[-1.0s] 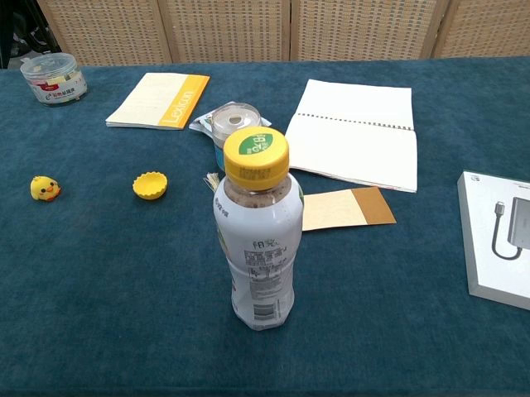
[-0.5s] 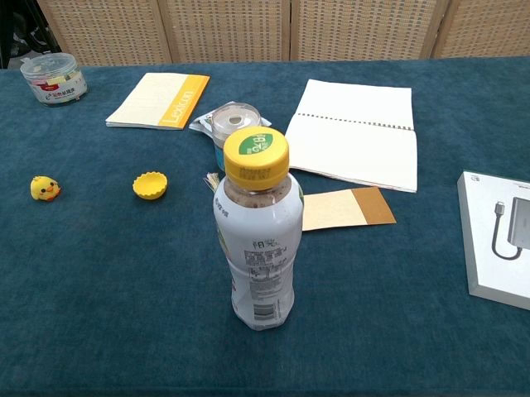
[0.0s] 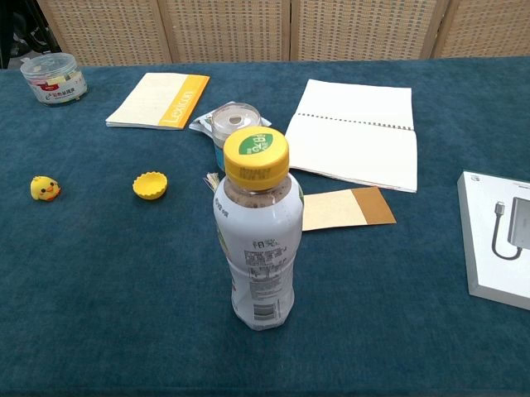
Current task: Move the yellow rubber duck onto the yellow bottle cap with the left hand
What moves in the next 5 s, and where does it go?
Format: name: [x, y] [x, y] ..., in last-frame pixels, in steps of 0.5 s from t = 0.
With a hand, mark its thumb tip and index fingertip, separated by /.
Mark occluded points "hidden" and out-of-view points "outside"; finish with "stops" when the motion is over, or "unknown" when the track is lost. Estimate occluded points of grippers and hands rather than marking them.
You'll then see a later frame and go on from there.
left robot hand: outside outside outside outside [18, 189]/[17, 151] [27, 183]/[27, 154] [26, 192]/[27, 165] [34, 194]/[33, 170] [44, 195]/[41, 174] [50, 196]/[44, 177] [50, 198]/[42, 180]

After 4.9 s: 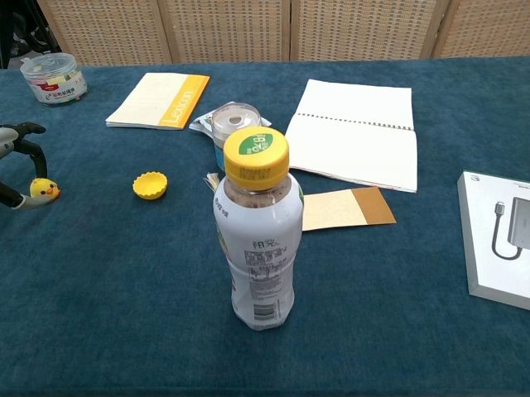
yellow rubber duck: [45, 190] [45, 193] [48, 188] [63, 171] [107, 160] [140, 157] [148, 168] [148, 175] [148, 182] stops
left robot hand: [50, 198]/[42, 179] [49, 198]/[41, 182] [53, 191]/[42, 177] [68, 176]/[58, 161] [112, 165]/[101, 150] [146, 161]/[135, 146] [153, 173]/[143, 157] [153, 180]/[143, 163] [152, 188]/[143, 163] [133, 175]/[130, 135] [70, 173]/[74, 112]

